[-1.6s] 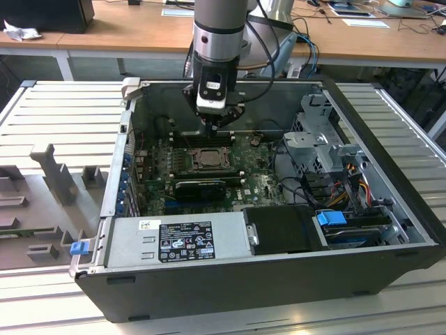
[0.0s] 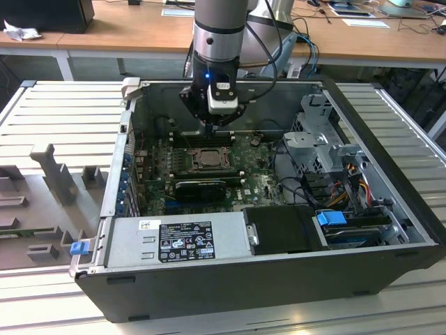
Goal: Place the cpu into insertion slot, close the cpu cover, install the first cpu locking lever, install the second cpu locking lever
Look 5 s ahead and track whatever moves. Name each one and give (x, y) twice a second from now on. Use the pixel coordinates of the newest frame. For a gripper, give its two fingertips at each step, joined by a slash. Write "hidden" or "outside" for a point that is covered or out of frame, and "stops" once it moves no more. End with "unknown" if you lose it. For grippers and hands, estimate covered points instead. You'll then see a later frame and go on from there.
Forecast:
gripper: (210, 137)/(209, 137) (209, 137)/(209, 137) (209, 137)/(209, 137) (209, 137)/(209, 137) (209, 138)/(209, 138) (209, 138)/(209, 138) (210, 138)/(210, 138) (210, 138)/(210, 138) (211, 138)/(210, 138) (205, 138)/(204, 138) (198, 139)/(197, 139)

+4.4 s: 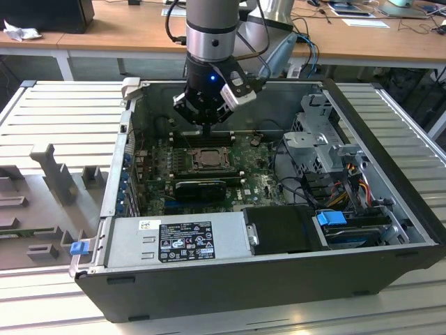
gripper: (206, 138)/(206, 138) (198, 139)/(198, 139) (197, 139)/(197, 139) (186, 140)/(186, 140) (178, 140)/(178, 140) (174, 137)/(174, 137) (174, 133)/(174, 133) (175, 133)/(175, 133) (176, 133)/(176, 133) (179, 133)/(178, 133) (186, 133)/(185, 133)

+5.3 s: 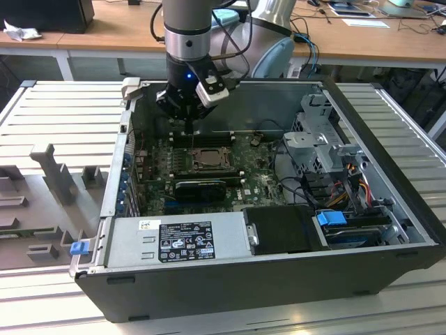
metal cpu locking lever: (193, 138) (201, 140) (206, 142) stops
gripper: (189, 133)/(189, 133) (194, 133)/(194, 133) (198, 133)/(197, 133) (199, 133)/(198, 133) (199, 133)/(199, 133) (199, 133)/(199, 133) (200, 133)/(200, 133) (203, 131)/(203, 131) (203, 133)/(203, 133) (206, 135)/(206, 135) (207, 136)/(207, 136)

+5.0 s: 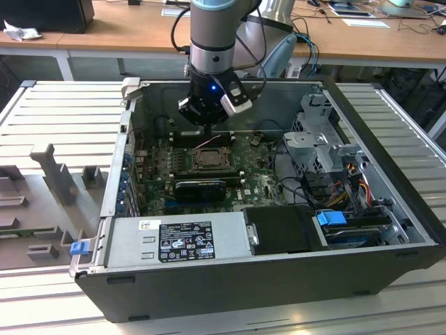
gripper: (207, 136)/(207, 136) (210, 137)/(209, 137) (210, 137)/(210, 137) (211, 138)/(211, 138) (213, 139)/(213, 139) (214, 140)/(214, 140) (215, 141)/(215, 141) (216, 143)/(216, 143) stops

